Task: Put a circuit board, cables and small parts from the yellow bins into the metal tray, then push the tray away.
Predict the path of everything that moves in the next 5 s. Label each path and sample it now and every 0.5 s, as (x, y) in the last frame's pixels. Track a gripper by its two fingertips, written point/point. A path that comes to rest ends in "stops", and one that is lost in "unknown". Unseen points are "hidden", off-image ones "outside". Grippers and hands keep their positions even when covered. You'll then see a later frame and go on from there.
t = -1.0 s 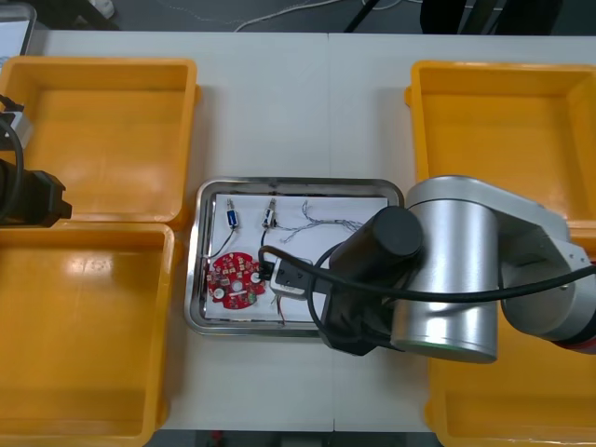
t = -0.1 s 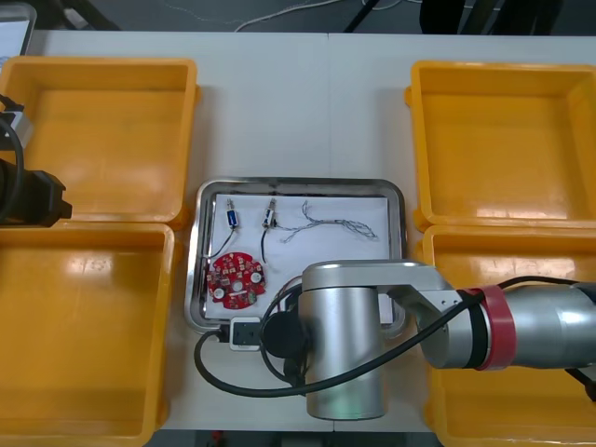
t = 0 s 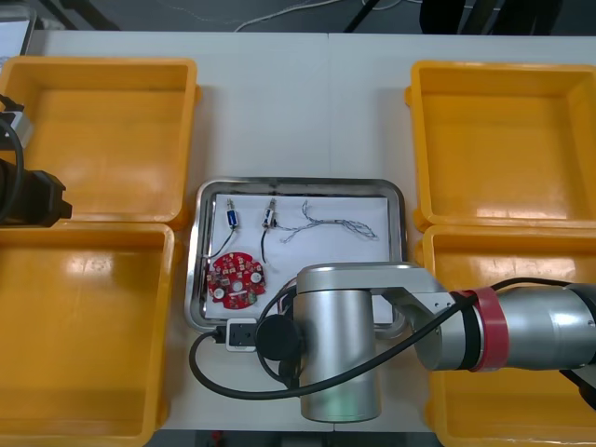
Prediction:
metal tray: (297, 256) (297, 256) (296, 256) (294, 233) (295, 206) (296, 178) (296, 149) (295, 119) (299, 104) (299, 99) (299, 99)
red circuit board: (236, 280) (236, 280) (235, 280) (234, 259) (236, 233) (237, 204) (238, 174) (238, 143) (245, 127) stops
blue connector with lead: (230, 223) (230, 223) (229, 223) (227, 204) (228, 180) (230, 153) (231, 125) (233, 97) (238, 82) stops
silver connector with lead: (268, 223) (268, 223) (267, 223) (264, 202) (265, 179) (266, 153) (267, 124) (267, 96) (272, 82) stops
grey wire bundle: (325, 223) (325, 223) (324, 223) (321, 202) (321, 178) (321, 152) (320, 124) (319, 97) (324, 83) stops
red and black cable: (327, 290) (327, 290) (326, 290) (324, 266) (325, 238) (325, 210) (324, 180) (322, 151) (325, 135) (325, 130) (325, 129)
robot's right gripper: (297, 352)/(298, 319) (296, 348)/(297, 322) (298, 337)/(298, 327) (296, 314)/(296, 305) (297, 283)/(297, 275) (301, 245)/(301, 238) (295, 210)/(296, 203) (293, 183)/(293, 176) (299, 164)/(299, 157) (297, 169)/(298, 142) (286, 176)/(283, 147)

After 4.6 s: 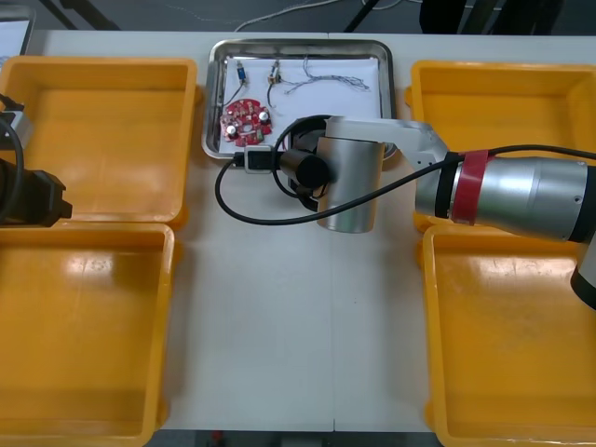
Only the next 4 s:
robot's right gripper: (297, 169)/(297, 141) (286, 183)/(283, 154) (306, 209)/(316, 178) (395, 220)/(418, 197) (465, 225)/(499, 216) (535, 245)/(572, 248) (533, 254)/(569, 258) (527, 253)/(563, 257) (527, 253)/(563, 257)

